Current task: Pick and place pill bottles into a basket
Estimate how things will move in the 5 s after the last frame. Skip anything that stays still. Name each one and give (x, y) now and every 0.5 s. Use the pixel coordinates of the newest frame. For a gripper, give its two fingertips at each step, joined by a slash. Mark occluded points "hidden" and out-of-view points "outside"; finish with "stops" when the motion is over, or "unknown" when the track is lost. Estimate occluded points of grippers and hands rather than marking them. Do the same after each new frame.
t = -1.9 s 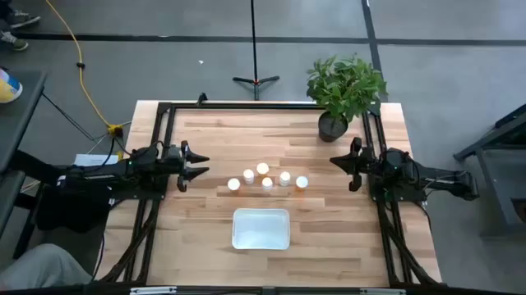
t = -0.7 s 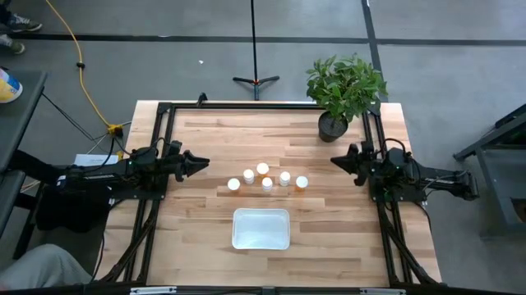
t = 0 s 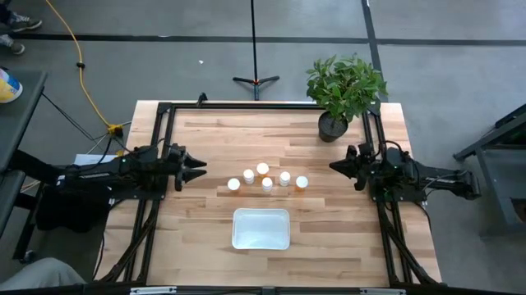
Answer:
robot's left gripper: (205, 165)/(205, 173) (205, 158)/(206, 167) (208, 158)/(209, 167) (207, 156)/(209, 165) stops
robot's right gripper: (329, 166)/(329, 165) (325, 167)/(327, 158) (313, 177)/(315, 164) (303, 183)/(305, 171) (299, 188)/(302, 176) (297, 189)/(301, 178) (297, 189)/(300, 181) (297, 188)/(300, 180) (280, 194)/(282, 184) (277, 223)/(279, 212) (272, 227)/(276, 217)

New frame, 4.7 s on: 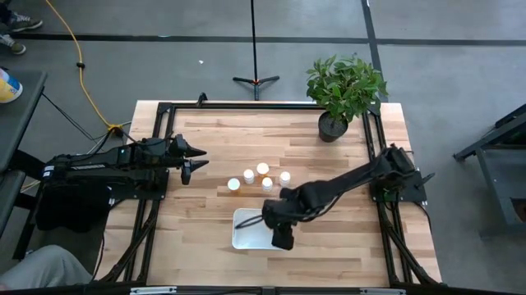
robot's right gripper: (275, 232)/(277, 220) (270, 222)/(274, 211) (272, 221)/(276, 211) (274, 224)/(277, 214) (273, 227)/(278, 214) (267, 220)/(272, 205) (276, 185)/(284, 171) (279, 181)/(288, 168) stops

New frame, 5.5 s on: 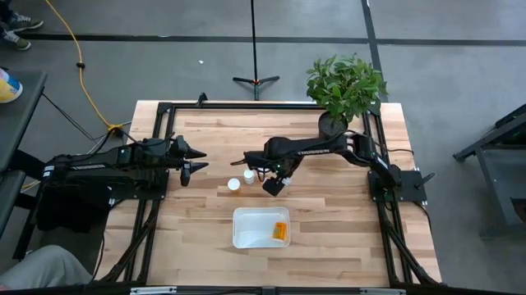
white pill bottle: (284, 179) hidden (283, 180) (282, 182) (281, 184) hidden hidden hidden hidden hidden (270, 220)
robot's right gripper: (284, 185)/(293, 173) (285, 191)/(292, 179) (282, 187)/(290, 175) (282, 185)/(286, 178) (281, 184)/(286, 177) (276, 188)/(280, 181) (269, 216)/(273, 208) (267, 229)/(271, 221) (269, 225)/(273, 218) (266, 226)/(271, 214) (259, 217)/(264, 204)

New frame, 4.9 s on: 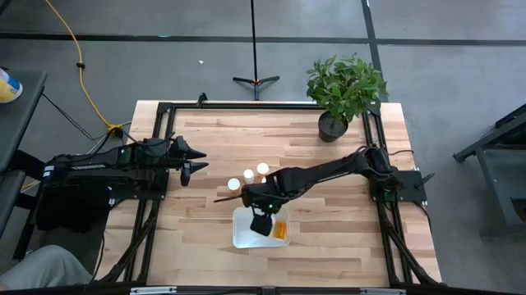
robot's right gripper: (258, 222)/(263, 209) (263, 181)/(271, 169) (264, 180)/(272, 169) (264, 187)/(272, 176) (263, 187)/(271, 176) (263, 191)/(270, 181) (264, 190)/(268, 183) (266, 189)/(270, 182) (262, 188)/(266, 180) (257, 213)/(261, 205) (258, 221)/(261, 213)

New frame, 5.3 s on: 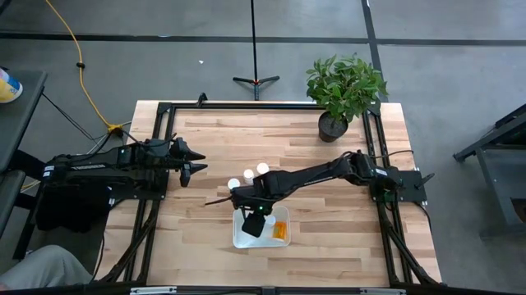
robot's right gripper: (255, 223)/(259, 215) (255, 226)/(258, 218) (253, 223)/(257, 215) (252, 225)/(256, 213) (243, 222)/(247, 210) (236, 202)/(240, 189) (233, 194)/(238, 181) stops

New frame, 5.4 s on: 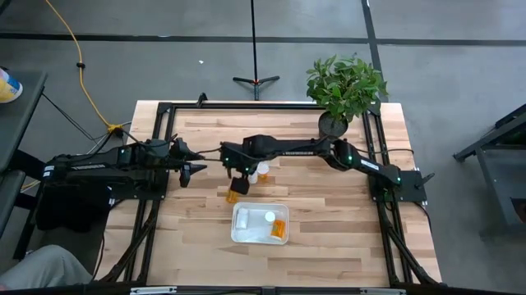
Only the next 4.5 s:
robot's right gripper: (237, 185)/(242, 171) (248, 179)/(251, 164) (249, 181)/(253, 167) (251, 180)/(252, 174) (251, 179)/(252, 172) (252, 175)/(254, 168) (254, 204)/(255, 196) (259, 223)/(261, 215) (267, 235)/(268, 228) (265, 240)/(267, 227)

